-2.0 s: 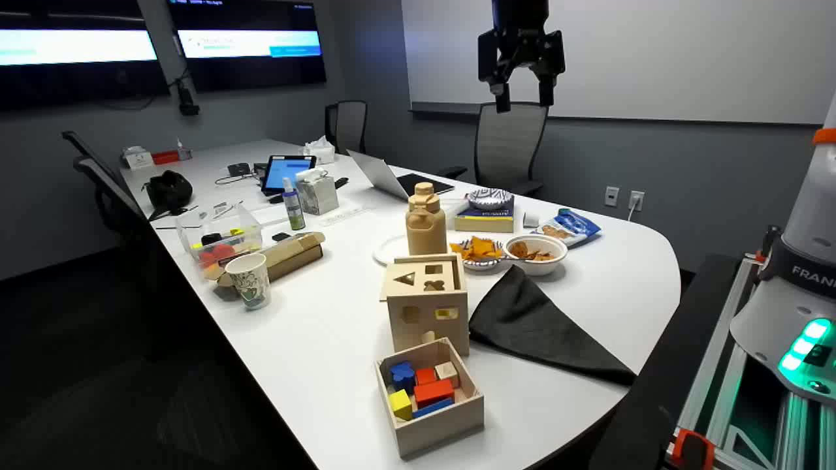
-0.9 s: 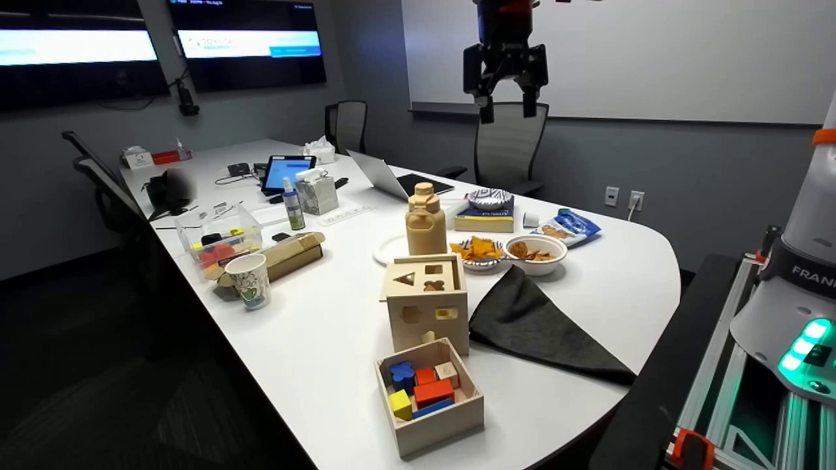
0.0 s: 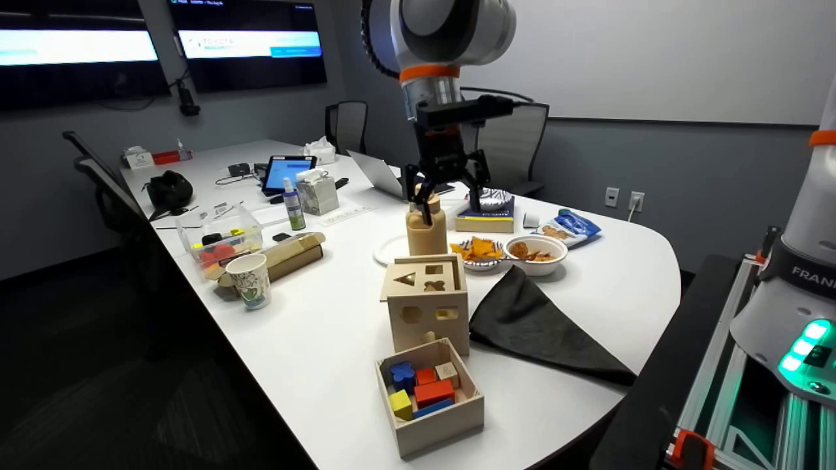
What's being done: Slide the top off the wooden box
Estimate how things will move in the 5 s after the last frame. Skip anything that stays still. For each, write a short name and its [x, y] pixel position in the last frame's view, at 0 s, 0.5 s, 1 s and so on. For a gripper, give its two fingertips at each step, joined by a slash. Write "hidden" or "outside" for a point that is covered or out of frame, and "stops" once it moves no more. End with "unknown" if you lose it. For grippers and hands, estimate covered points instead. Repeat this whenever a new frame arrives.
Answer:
wooden lid with shape cutouts: [419, 278] [419, 278] [419, 278] [419, 278] [416, 279] [410, 279] [404, 279] [399, 279] [393, 278] stops
wooden shape sorter box: [428, 307] [428, 307] [428, 307] [428, 307] [428, 307] [426, 307] [423, 307] [418, 307] [413, 307] stops
gripper: [475, 211]/[432, 224] [482, 245]/[438, 257] [484, 265]/[439, 276] [480, 274]/[436, 285] [477, 280]/[432, 292] [470, 280]/[425, 291] [463, 277]/[418, 289] [455, 276]/[411, 288] [450, 277]/[406, 290] [448, 274]/[404, 289] [441, 268]/[398, 288]

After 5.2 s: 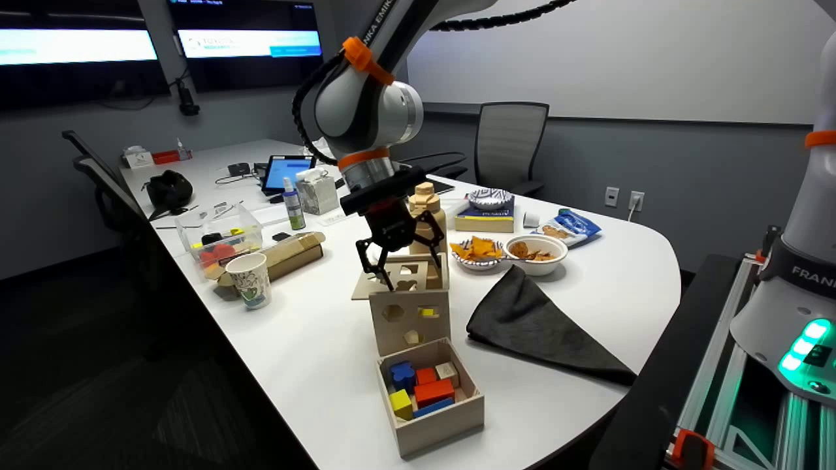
gripper: [438, 268]/[395, 288] [426, 268]/[384, 286] [402, 276]/[358, 283] [402, 278]/[358, 281] [405, 278]/[361, 281] [403, 279]/[359, 283] [404, 283]/[357, 288] [409, 285]/[361, 289] [409, 288]/[362, 292] [406, 292]/[360, 296] [401, 296]/[355, 300]

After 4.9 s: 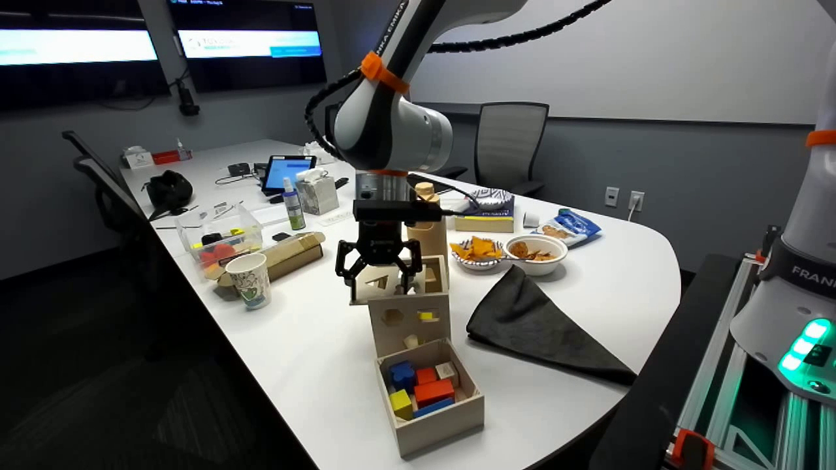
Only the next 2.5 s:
wooden lid with shape cutouts: [389, 282] [387, 283] [380, 283] [376, 283] stops
gripper: [403, 296]/[357, 300] [397, 297]/[350, 301] [390, 298]/[344, 302] [385, 297]/[339, 301] [384, 298]/[337, 302] [382, 289]/[334, 294]

